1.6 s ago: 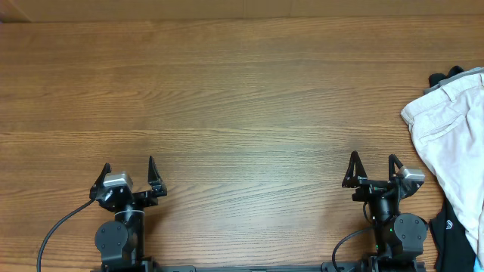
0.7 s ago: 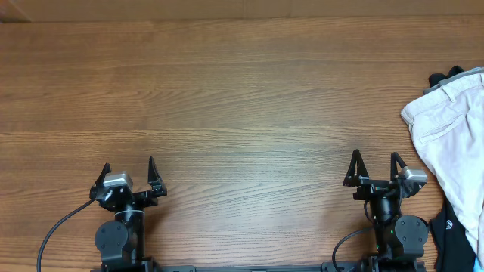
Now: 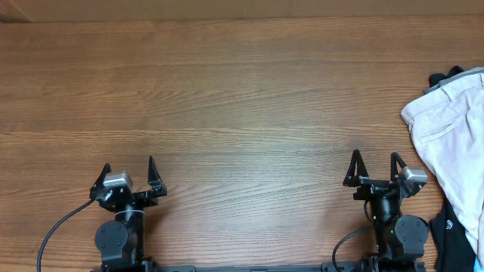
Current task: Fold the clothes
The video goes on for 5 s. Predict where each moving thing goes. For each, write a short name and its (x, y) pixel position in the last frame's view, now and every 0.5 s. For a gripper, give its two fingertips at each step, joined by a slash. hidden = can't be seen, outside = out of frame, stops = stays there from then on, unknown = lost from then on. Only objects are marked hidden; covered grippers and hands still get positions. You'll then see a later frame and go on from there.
beige shorts: (458, 150) (458, 150) (458, 150) (458, 150) (458, 150) (458, 150) (458, 150) (458, 150) (458, 150) (458, 150) (470, 136)
robot's left gripper: (109, 165)/(150, 157) (109, 164)/(150, 157) (154, 160)/(186, 168) (176, 162)/(204, 189) (155, 145)/(190, 157) (152, 160)/(184, 149) (165, 145)/(192, 137) (172, 132)/(198, 141) (171, 136)/(200, 156) stops
robot's right gripper: (355, 152)/(392, 154) (354, 151)/(392, 154) (327, 165)/(353, 155) (324, 170)/(351, 154) (334, 130)/(367, 132) (385, 79)/(424, 99) (396, 98)/(427, 118) (401, 107)/(423, 122) (404, 107)/(421, 120) (407, 122)/(407, 122) (449, 71)/(450, 72)

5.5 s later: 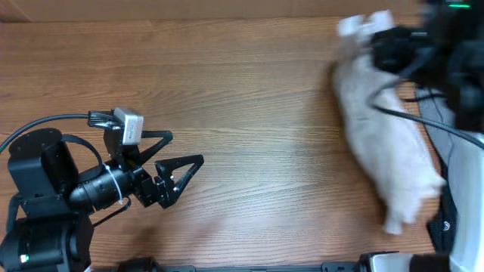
beige shorts: (387, 125) (305, 141) (280, 156) (280, 156) (280, 156) (273, 152) (262, 145) (221, 146) (216, 147) (215, 147) (226, 141)
robot's left gripper: (171, 134)/(199, 155) (156, 122)/(193, 155) (153, 144)/(191, 163) (152, 179)/(183, 171) (160, 200)/(186, 190) (185, 197)/(186, 197) (168, 152)/(168, 152) (126, 138)/(126, 138) (122, 141)/(122, 141) stops
robot's right gripper: (355, 45)/(356, 45) (241, 93)/(260, 88) (302, 64)/(332, 66) (311, 71)/(344, 74) (312, 73)/(346, 75) (312, 73)/(347, 75) (337, 73)/(374, 79) (323, 94)/(354, 100) (304, 141)/(326, 145) (308, 153)/(308, 153) (336, 27)/(336, 27)

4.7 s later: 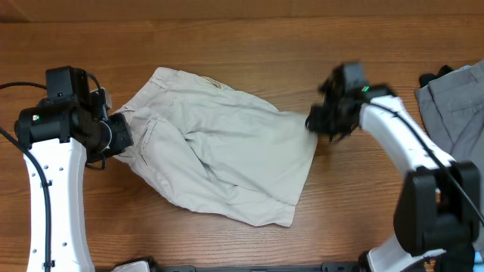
beige shorts: (214, 147) (234, 138) (230, 143) (228, 145) (227, 137) (226, 128) (224, 118) stops
robot's left gripper: (122, 143)/(122, 143) (123, 144)/(123, 143) (123, 143)/(123, 143) (123, 143)/(123, 143) (124, 143)/(124, 143) (124, 137)/(124, 137) (129, 126)/(129, 126) (129, 126)/(130, 126) (130, 129)/(130, 129) (132, 130)/(132, 130) (131, 132)/(134, 131)
robot's right gripper: (310, 125)/(311, 125) (351, 13)/(362, 15) (336, 81)/(372, 91) (315, 138)/(344, 148) (300, 157)/(318, 162) (297, 97)/(297, 97) (318, 72)/(343, 84) (311, 139)/(336, 153) (292, 164)/(322, 176) (292, 175)/(309, 188) (296, 173)/(296, 173)

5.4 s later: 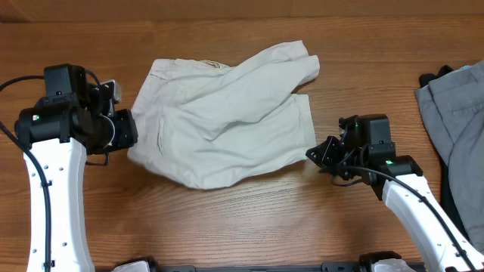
beige shorts: (222, 117) (216, 127) (216, 127) (216, 127) (221, 121) (225, 116) (228, 128) (231, 151) (231, 115) (224, 118) (219, 120)
robot's left gripper: (131, 135)/(136, 134) (125, 157)/(142, 151) (126, 209)/(144, 192) (109, 206)/(129, 185) (136, 205)/(137, 204) (96, 144)/(97, 143) (61, 115)/(63, 115) (56, 118)/(59, 118) (86, 112)/(88, 112) (90, 143)/(93, 143) (75, 44)/(76, 44)
robot's right gripper: (308, 154)/(308, 154) (313, 155)/(313, 155) (313, 158)/(313, 158) (313, 158)/(314, 158) (314, 159)/(314, 159) (343, 115)/(344, 115) (418, 89)/(418, 89) (458, 97)/(458, 97) (427, 68)/(427, 68) (466, 107)/(467, 107) (370, 1)/(370, 1)

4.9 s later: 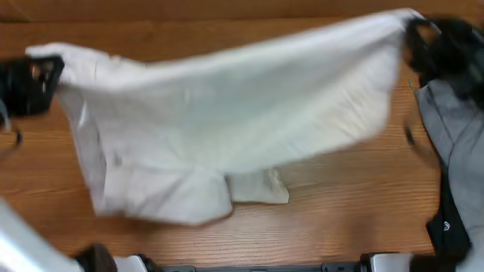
beige shorts: (219, 121) (217, 116) (214, 111) (212, 108) stops
robot's left gripper: (59, 55)/(61, 54) (107, 52)/(141, 42) (99, 77)/(127, 68) (140, 80)/(140, 80) (140, 85)/(140, 85) (147, 87)/(154, 87) (163, 113)/(186, 110) (165, 103)/(184, 100) (168, 73)/(168, 73) (133, 27)/(157, 22) (125, 94)/(158, 89)
robot's right gripper: (397, 15)/(397, 15) (317, 1)/(346, 15) (330, 40)/(355, 50) (291, 91)/(294, 91) (272, 78)/(272, 78) (277, 72)/(284, 75) (282, 83)/(299, 87) (285, 95)/(303, 98) (286, 97)/(304, 100) (288, 109)/(313, 113) (291, 139)/(310, 144)

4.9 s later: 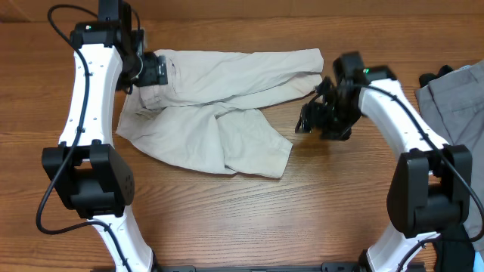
beige shorts: (212, 108) (212, 108) (212, 108) (213, 108) (225, 106) (246, 109) (262, 113) stops
robot's left gripper: (130, 87)/(163, 82) (103, 133)/(136, 123) (123, 137)/(150, 127) (145, 133)/(160, 129) (154, 142)/(155, 142) (155, 139)/(155, 139) (153, 139)/(160, 138) (148, 121)/(156, 120) (127, 111)/(144, 110) (135, 125)/(151, 124) (135, 123)/(152, 122)
robot's right gripper: (296, 133)/(318, 137) (274, 146)/(284, 150) (278, 148)/(293, 152) (269, 155)/(281, 159) (298, 126)/(298, 126) (330, 76)/(335, 78) (334, 92)/(362, 106) (350, 118)/(374, 139) (336, 145)/(355, 159) (326, 156)/(334, 161) (330, 164)/(330, 164)

